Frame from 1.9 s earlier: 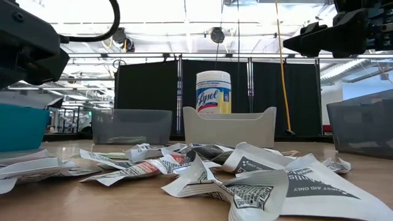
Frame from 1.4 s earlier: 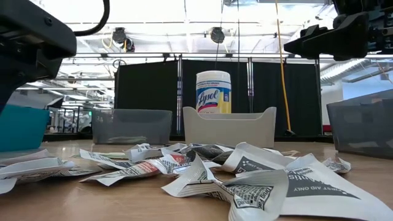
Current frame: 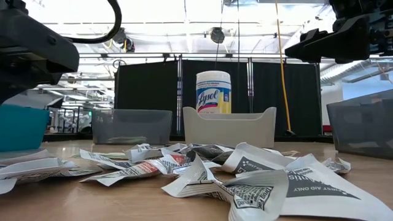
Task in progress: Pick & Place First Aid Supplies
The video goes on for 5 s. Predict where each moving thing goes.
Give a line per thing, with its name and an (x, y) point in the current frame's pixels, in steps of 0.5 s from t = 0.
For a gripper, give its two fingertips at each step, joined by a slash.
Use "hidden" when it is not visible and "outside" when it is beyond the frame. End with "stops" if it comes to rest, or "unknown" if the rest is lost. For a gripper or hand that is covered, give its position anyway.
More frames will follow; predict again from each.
flat white packet: hidden hidden hidden hidden hidden (9, 111) (48, 71) (110, 81) (121, 87) (132, 94) (132, 104)
robot's left gripper: outside outside outside outside outside outside/(11, 105) (66, 74)/(79, 69) (117, 81)/(125, 80) (133, 88)/(138, 90) (145, 90)/(147, 93) (139, 105)/(139, 106)

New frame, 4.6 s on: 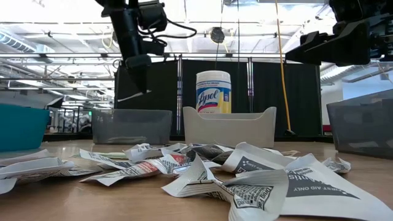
flat white packet: (134, 96) (132, 107) (130, 117) (129, 127) (128, 132) (127, 137) stops
robot's left gripper: (145, 91)/(146, 93) (138, 108)/(138, 110) (136, 123)/(134, 125) (138, 122)/(136, 124) (139, 121)/(135, 125) (131, 105)/(130, 112) (137, 43)/(139, 42) (116, 16)/(111, 3) outside outside outside
robot's right gripper: (302, 60)/(286, 62) (302, 60)/(286, 62) (302, 60)/(286, 62) (302, 60)/(286, 62) (302, 60)/(286, 62) (302, 60)/(286, 62) (305, 66)/(288, 68) (307, 35)/(287, 43) (269, 30)/(245, 45) (243, 119)/(222, 124) (255, 157)/(232, 155)

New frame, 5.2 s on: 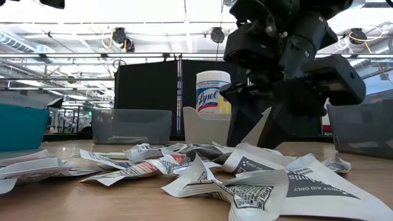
crumpled black and white packet: (227, 149) (227, 149) (228, 149) (227, 149) (223, 149) (223, 146) (225, 127) hidden hidden (259, 5) (229, 39)
robot's left gripper: outside outside outside outside outside outside outside outside outside (97, 1)/outside (99, 2)/outside
robot's right gripper: (254, 160)/(229, 154) (245, 158)/(226, 153) (249, 160)/(230, 157) (251, 165)/(236, 160) (243, 167)/(232, 163) (241, 166)/(232, 162) (239, 147)/(230, 146) (242, 61)/(228, 72) outside (262, 4)/(248, 18) (231, 48)/(230, 52)

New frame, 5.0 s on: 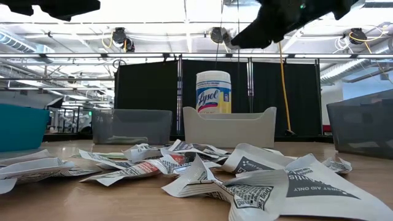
crumpled black and white packet: (229, 39) (221, 78) (210, 96) hidden hidden hidden hidden hidden hidden hidden hidden
robot's left gripper: (99, 2)/outside (104, 6)/outside (111, 14)/(96, 7) (110, 14)/(94, 6) (110, 15)/(94, 6) (110, 18)/(94, 9) (118, 47)/(106, 31) (136, 87)/(124, 81) (132, 128)/(116, 131) (128, 143)/(108, 146) (128, 148)/(102, 155)
robot's right gripper: (231, 48)/(230, 52) (224, 92)/(226, 93) (217, 107)/(220, 107) (227, 135)/(229, 134) (229, 136)/(231, 135) (236, 105)/(235, 104) (268, 30)/(251, 40) (313, 3)/(284, 16) (343, 3)/(304, 15) (344, 5)/(305, 17) (344, 6)/(305, 18)

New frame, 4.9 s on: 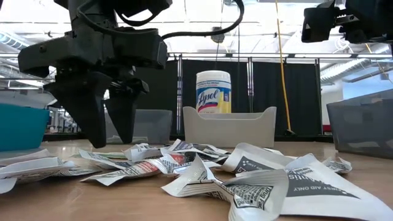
flat pale green packet: (101, 155) (101, 155) (101, 155) (102, 154) (99, 152) (86, 148) (93, 128) (117, 89) (124, 94) (131, 98) (131, 107)
robot's left gripper: (129, 144)/(103, 150) (113, 162)/(87, 170) (100, 165)/(79, 170) (93, 166)/(77, 170) (90, 161)/(79, 163) (84, 148)/(74, 150) (95, 131)/(87, 133) (116, 83)/(113, 84) (125, 90)/(123, 92) (135, 97)/(134, 99) (129, 110)/(128, 111)
robot's right gripper: (344, 6)/(305, 18) (344, 7)/(305, 19) (344, 8)/(305, 20) (345, 9)/(305, 21) (345, 11)/(305, 22) (345, 12)/(305, 23) (345, 12)/(305, 23) (345, 12)/(305, 24) (345, 13)/(305, 25) (345, 15)/(305, 26) (346, 19)/(306, 31)

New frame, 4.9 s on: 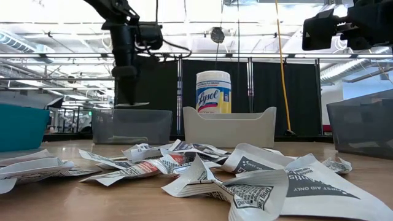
flat pale green packet: (132, 104) (128, 115) (127, 120) (128, 121) (127, 124) (127, 130) (127, 135) stops
robot's left gripper: (134, 104)/(133, 106) (127, 117)/(126, 118) (131, 116)/(131, 118) (131, 116)/(130, 118) (132, 100)/(132, 101) (134, 47)/(132, 42) (124, 28)/(119, 18) (112, 15)/(103, 6) (100, 11)/(89, 5) outside outside
robot's right gripper: (346, 19)/(306, 30) (346, 19)/(306, 31) (346, 19)/(306, 30) (346, 19)/(306, 30) (346, 20)/(306, 30) (346, 19)/(306, 31) (345, 17)/(305, 29) outside/(295, 12) outside/(234, 13) (209, 46)/(188, 64) (185, 106)/(171, 115)

